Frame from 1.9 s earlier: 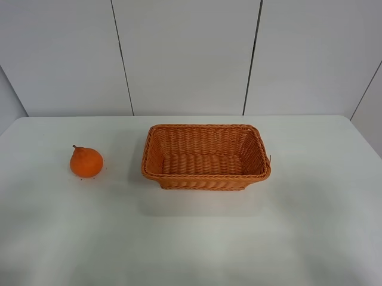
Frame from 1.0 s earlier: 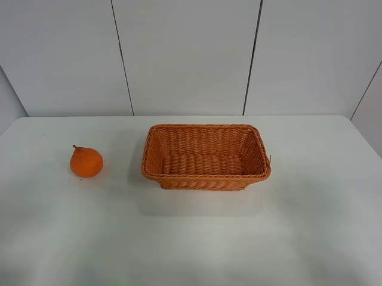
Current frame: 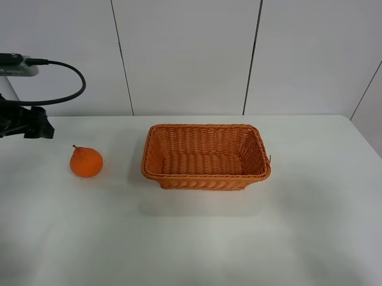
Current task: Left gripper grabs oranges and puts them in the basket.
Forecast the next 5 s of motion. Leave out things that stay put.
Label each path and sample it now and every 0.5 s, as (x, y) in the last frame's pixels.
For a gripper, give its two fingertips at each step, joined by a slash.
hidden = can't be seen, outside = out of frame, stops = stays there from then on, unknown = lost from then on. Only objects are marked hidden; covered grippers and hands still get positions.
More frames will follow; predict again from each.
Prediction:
orange with stem: (87, 162) (87, 162) (87, 162) (89, 165) (85, 164) (76, 153) (78, 119) (152, 124) (199, 135) (200, 152) (199, 159)
black left gripper: (1, 137)/(50, 138) (43, 148)/(81, 148) (57, 152)/(91, 155) (67, 160)/(96, 163) (82, 161)/(88, 157) (75, 150)/(81, 145) (76, 115)/(83, 110) (150, 120)/(156, 115) (198, 130)/(203, 126) (199, 148)/(205, 143) (199, 156)/(204, 151)

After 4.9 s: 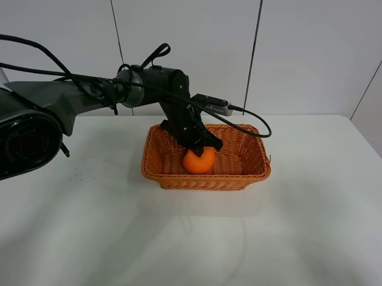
black left gripper: (198, 155)/(204, 151) (200, 157)/(204, 151) (185, 148)/(209, 157) (180, 121)/(208, 132) (152, 90)/(182, 105) (92, 82)/(122, 92) (59, 81)/(90, 91) (27, 80)/(60, 90) (0, 79)/(25, 85) outside outside

